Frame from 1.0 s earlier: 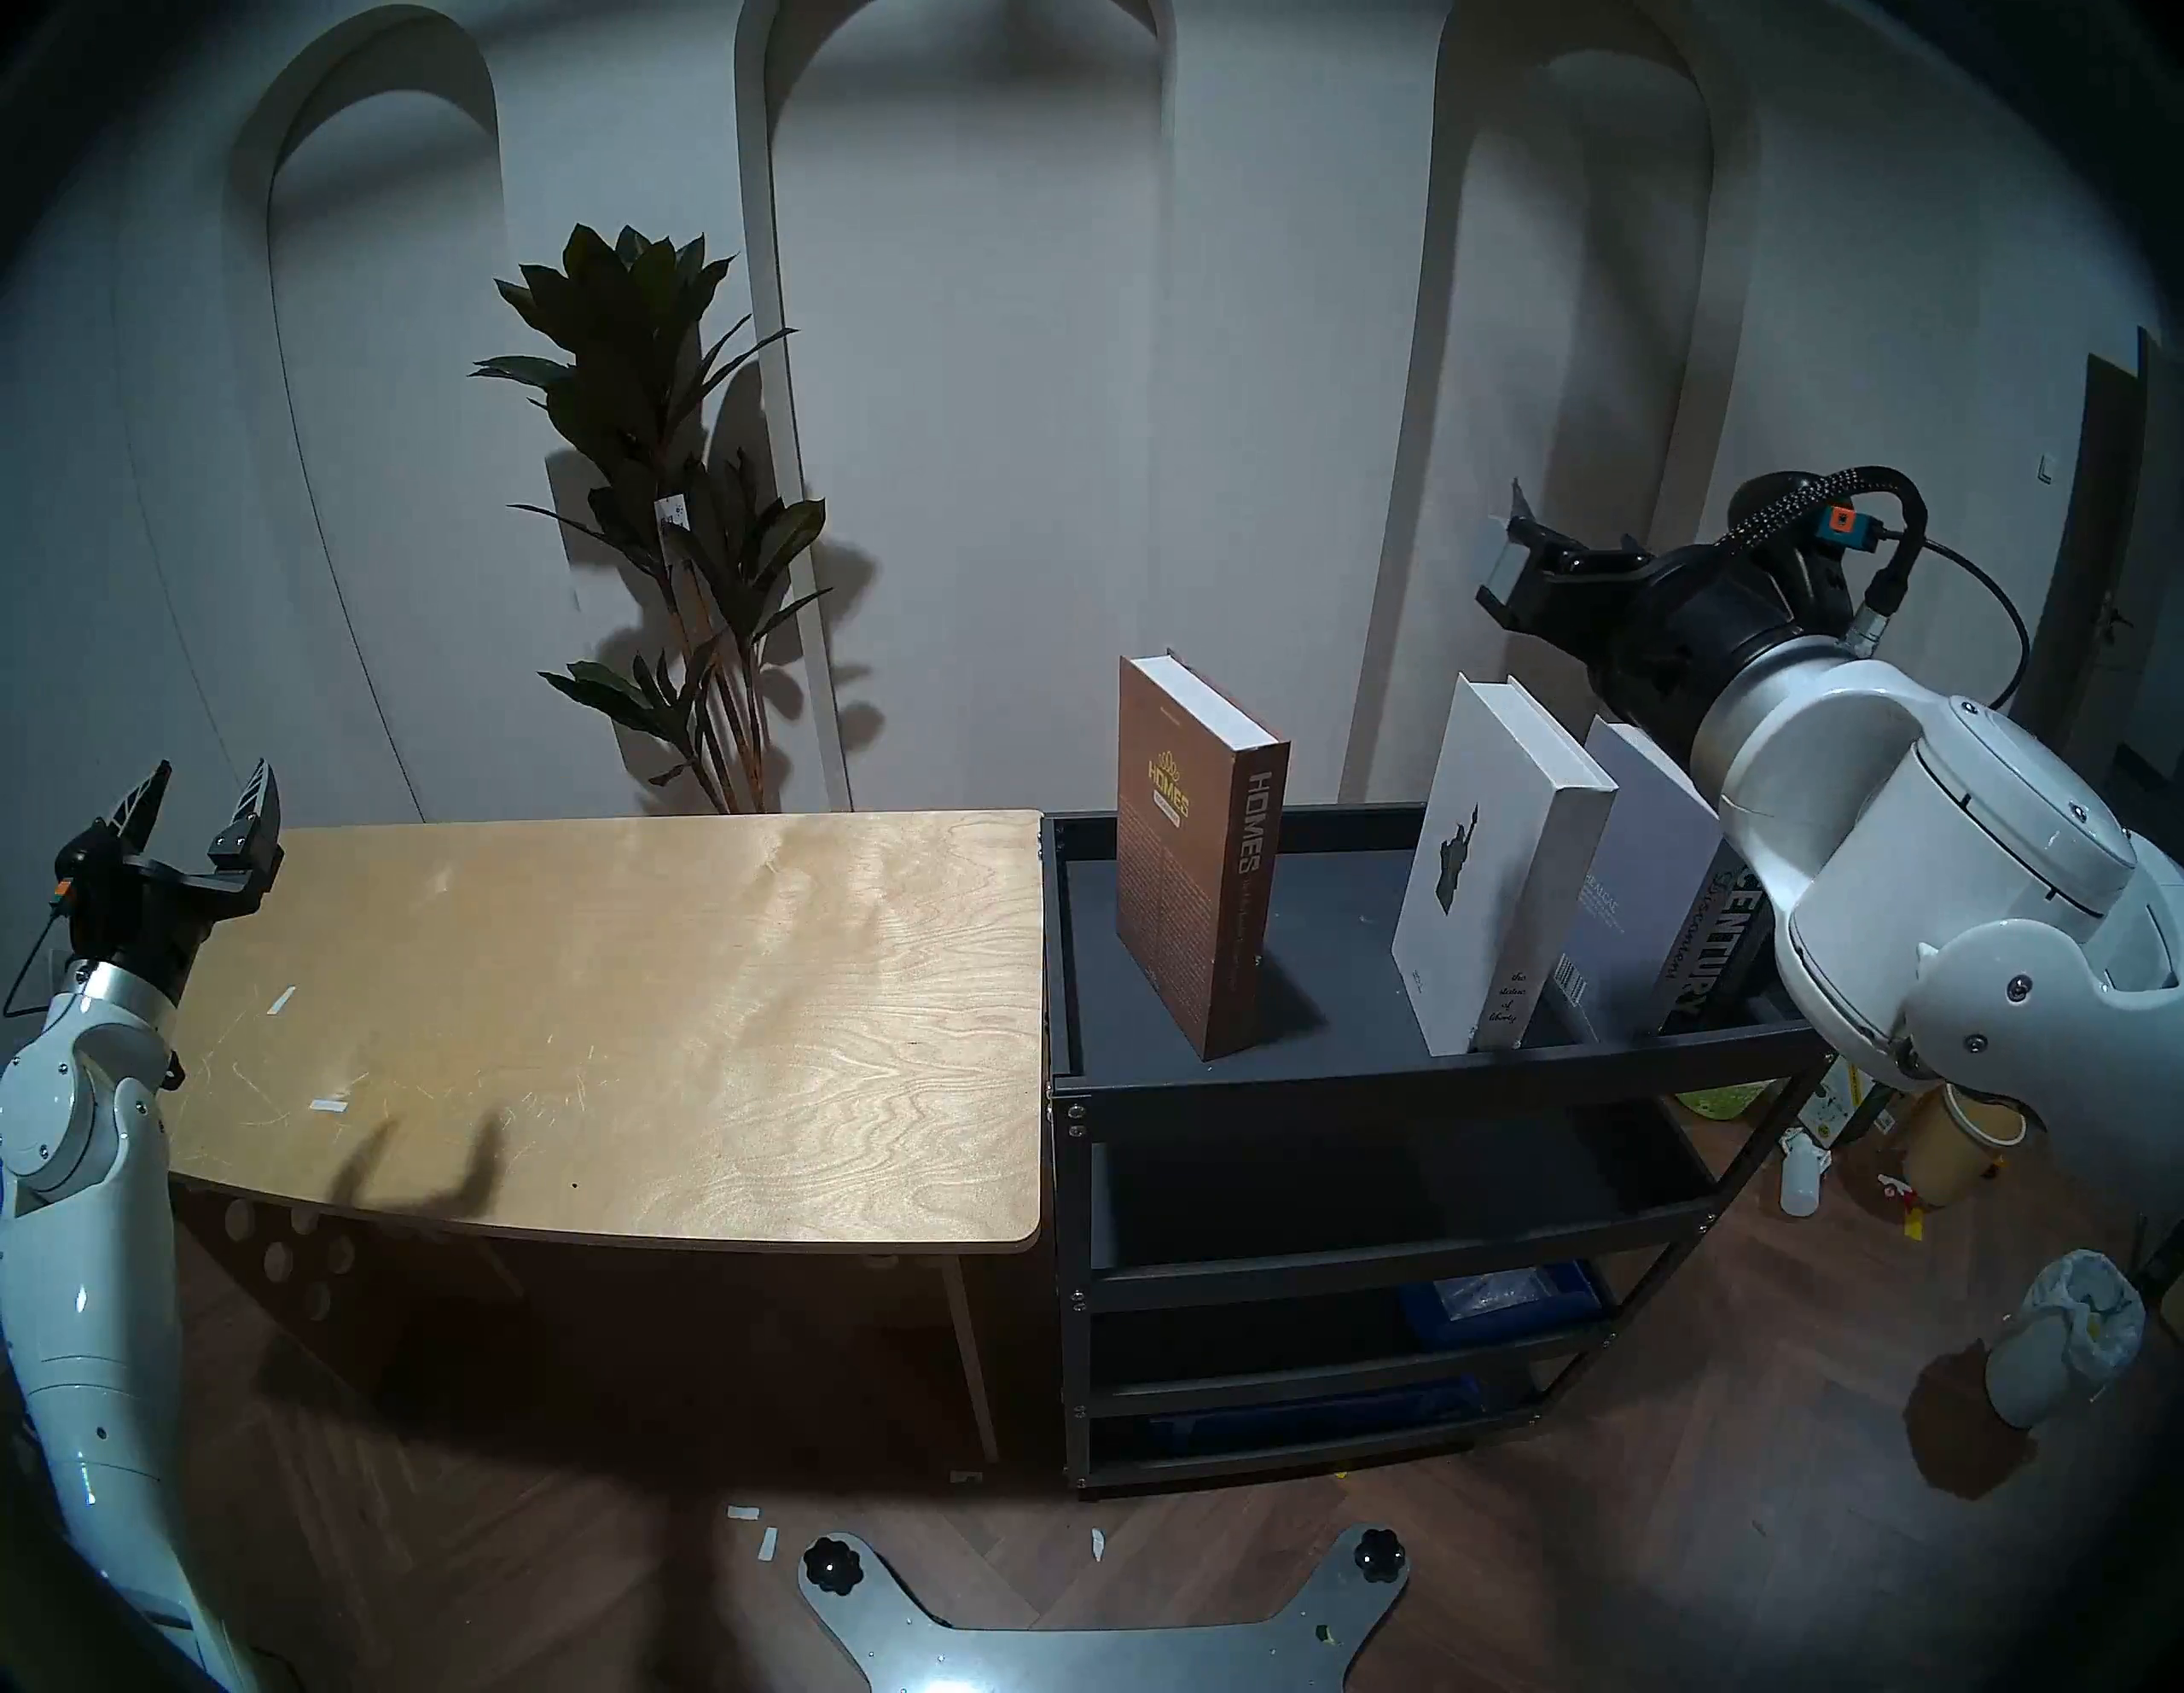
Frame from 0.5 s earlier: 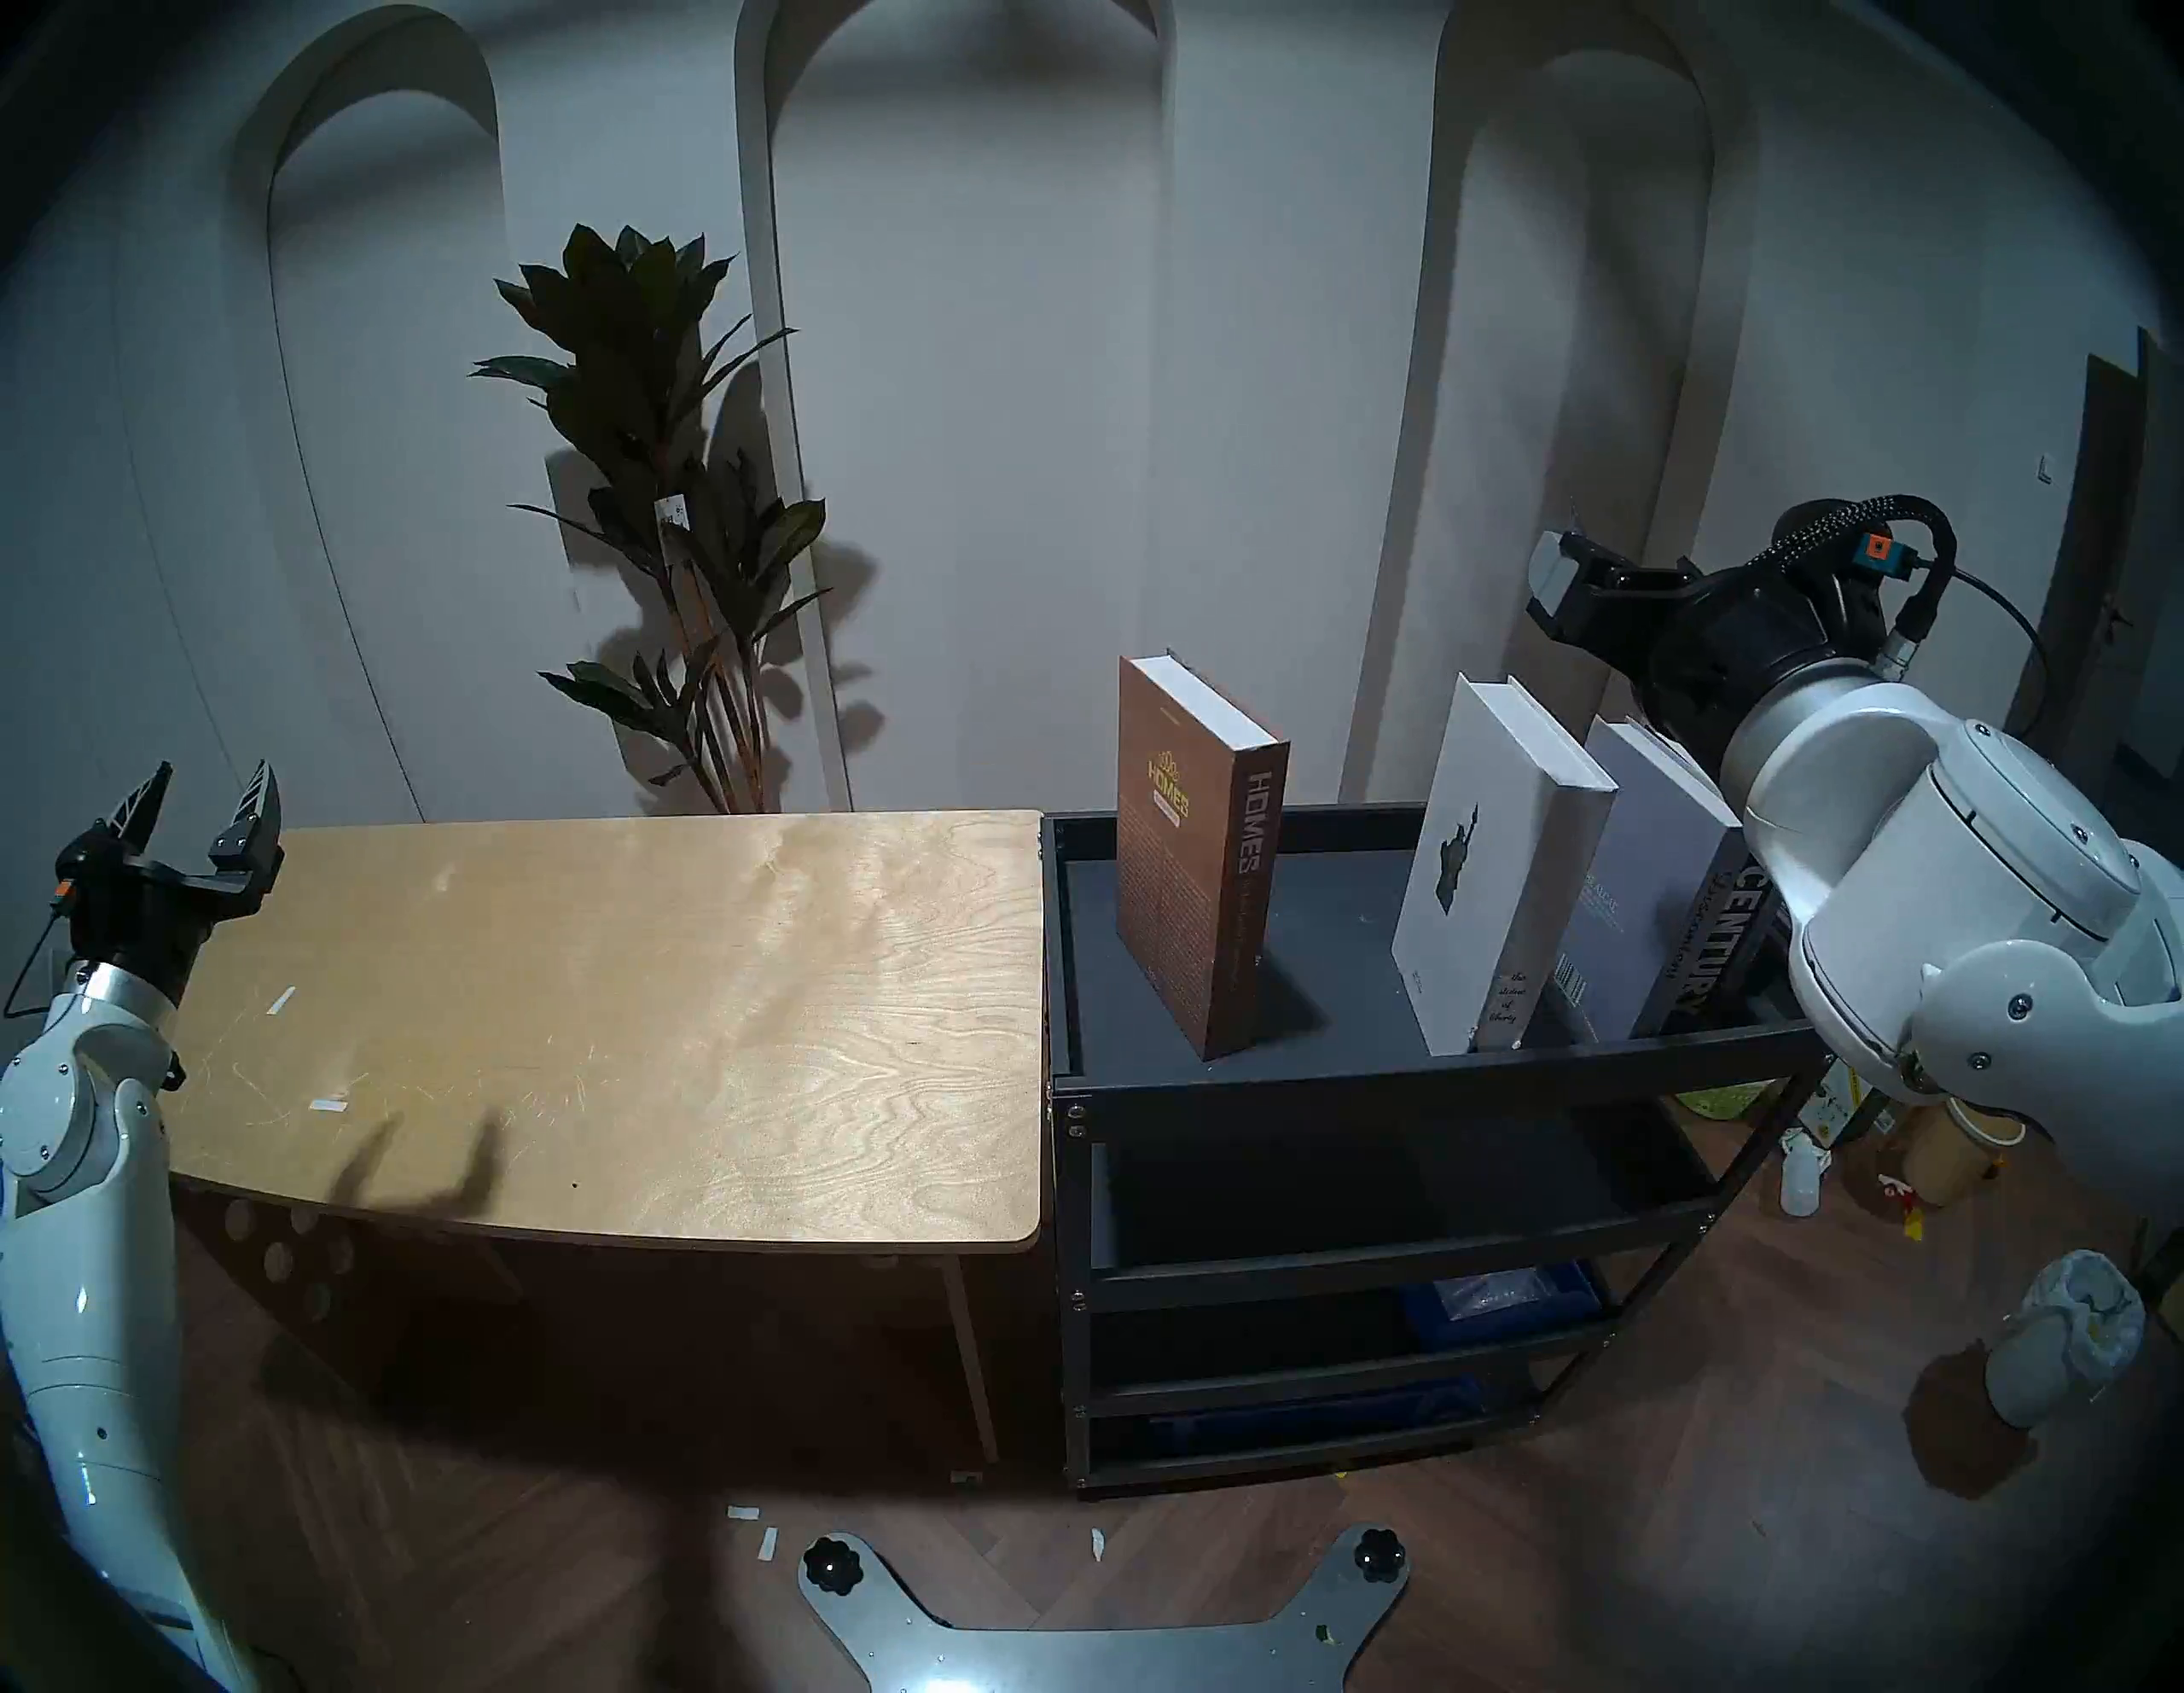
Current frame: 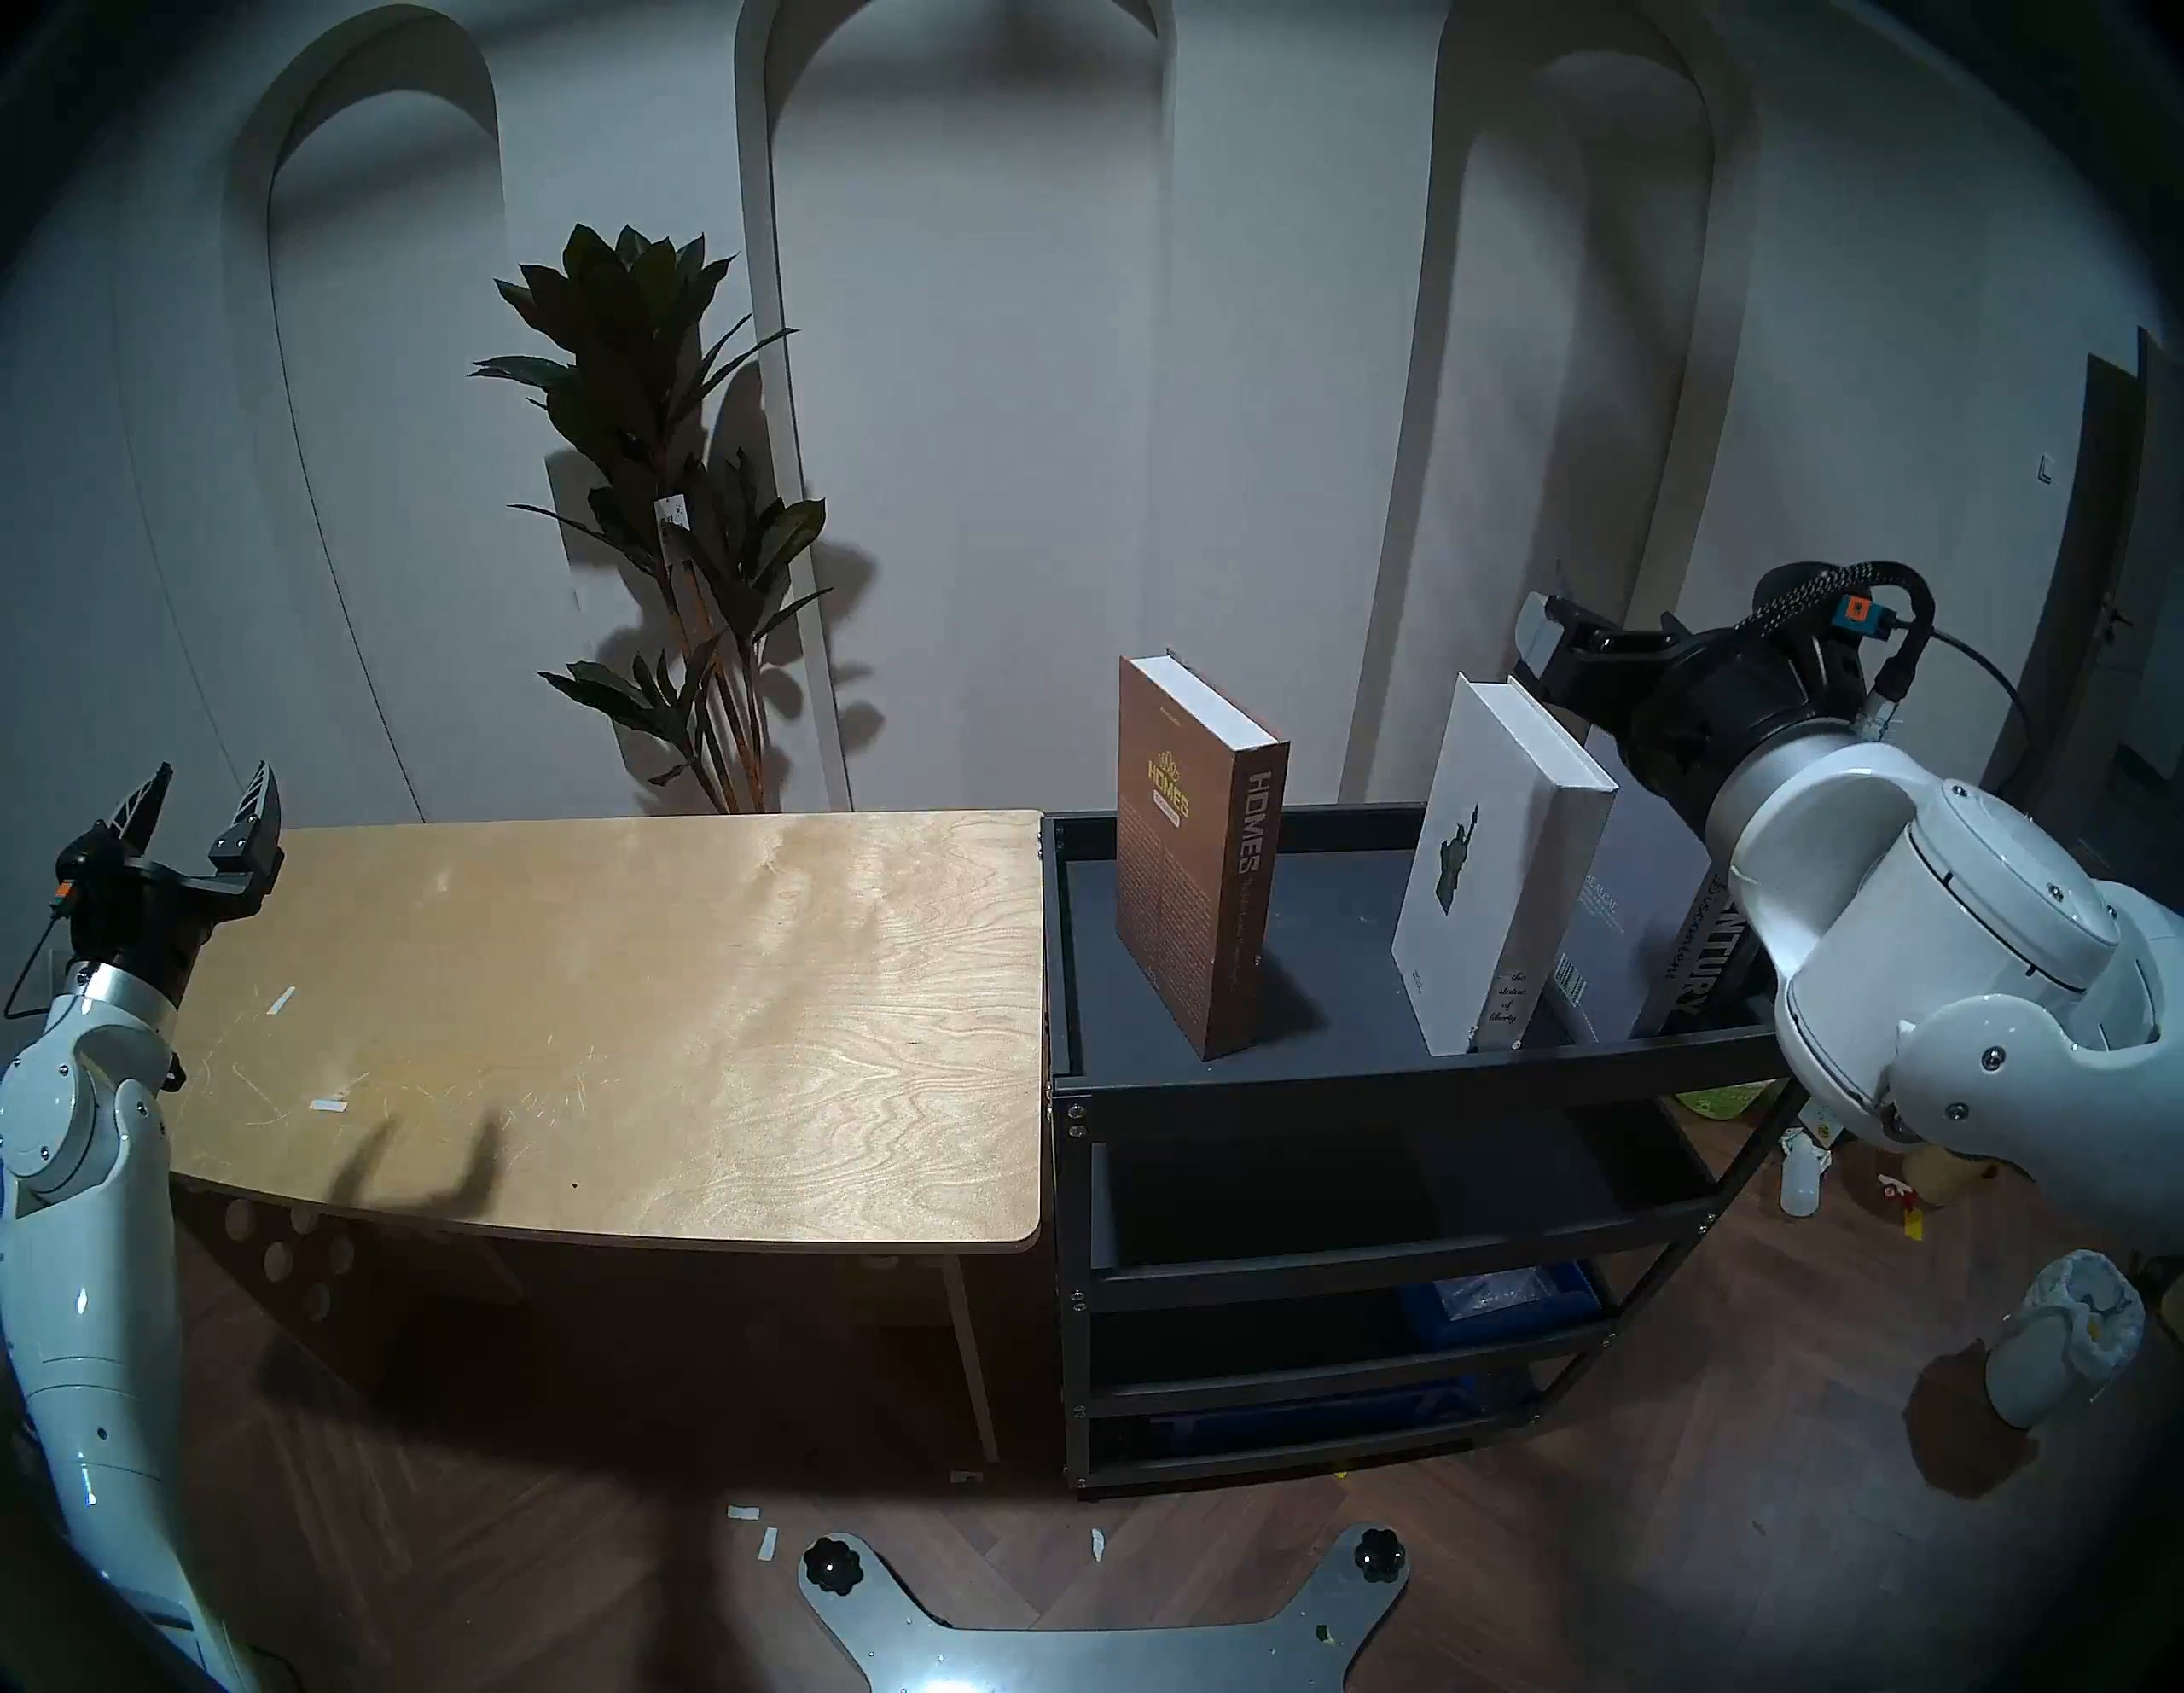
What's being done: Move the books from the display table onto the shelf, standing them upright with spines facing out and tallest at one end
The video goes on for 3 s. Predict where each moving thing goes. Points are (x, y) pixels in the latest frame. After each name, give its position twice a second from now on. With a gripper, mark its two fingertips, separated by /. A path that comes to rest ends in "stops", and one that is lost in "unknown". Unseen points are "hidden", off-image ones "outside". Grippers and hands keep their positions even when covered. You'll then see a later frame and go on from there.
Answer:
robot's right gripper: (1637, 631)/(1519, 598) (1550, 822)/(1439, 805) (1494, 911)/(1388, 903) (1445, 1018)/(1344, 1021) (1437, 931)/(1333, 947) (1451, 994)/(1344, 1021) (1572, 1024)/(1462, 1045)

